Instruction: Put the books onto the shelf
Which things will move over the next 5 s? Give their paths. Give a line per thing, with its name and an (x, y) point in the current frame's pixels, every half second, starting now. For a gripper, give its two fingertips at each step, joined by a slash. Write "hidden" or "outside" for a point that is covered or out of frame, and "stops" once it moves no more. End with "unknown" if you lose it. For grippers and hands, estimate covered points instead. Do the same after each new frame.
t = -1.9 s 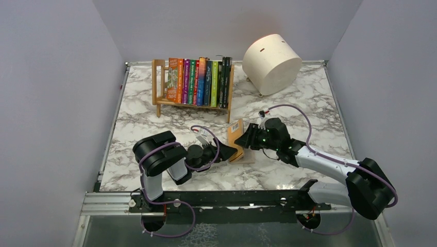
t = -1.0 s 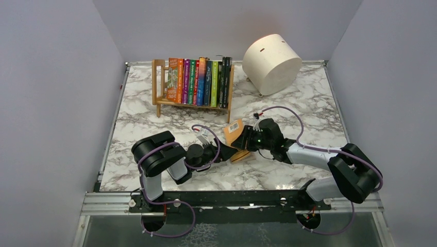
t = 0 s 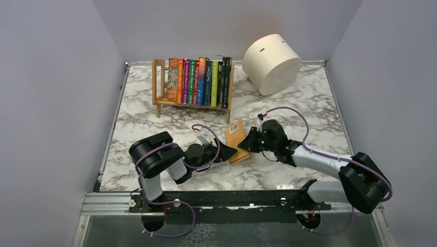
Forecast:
orange paperback book with barcode: (237, 142) (238, 143) (239, 141) (230, 143) (227, 143) (226, 138) (226, 138) (227, 138) (226, 136) (213, 117) (180, 83)
robot's left gripper: (229, 150)/(237, 150) (219, 142)/(227, 141) (211, 140)/(222, 138) (216, 138)/(226, 137) (218, 136)/(227, 135) (224, 131)/(231, 130) (226, 130)/(230, 129) (224, 132)/(229, 131) (225, 132)/(227, 132) (211, 106)/(213, 106) (178, 79)/(182, 78)
robot's right gripper: (238, 145)/(240, 146) (241, 147)/(242, 147) (241, 145)/(242, 145) (233, 148)/(234, 148) (230, 148)/(230, 148) (229, 143)/(229, 143) (230, 141)/(230, 141) (231, 141)/(231, 141) (231, 142)/(231, 143) (238, 135)/(243, 135) (243, 136)/(254, 136)

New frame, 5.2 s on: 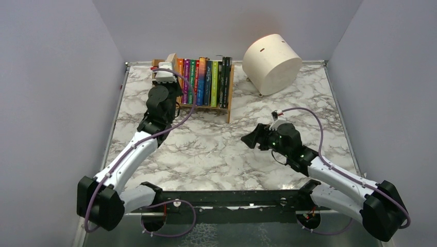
robot's left gripper: (171, 74)/(175, 74) (159, 62)/(163, 62) (164, 66)/(167, 66) (166, 70)/(170, 71) (168, 71)/(171, 71) (167, 75)/(170, 75) (162, 80)/(174, 79) (162, 78)/(175, 77) (162, 75)/(176, 73) (173, 76)/(185, 74) (171, 76)/(183, 74)

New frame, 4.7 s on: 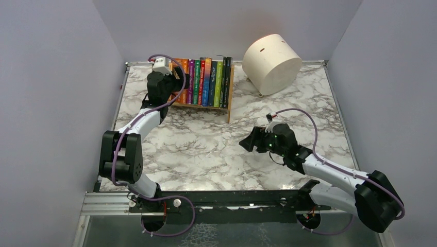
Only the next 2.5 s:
robot's left gripper: (174, 76)/(187, 75) (169, 77)/(183, 74) (164, 81)/(178, 77) (168, 83)/(180, 79) (172, 83)/(182, 79) (159, 70)/(175, 68)

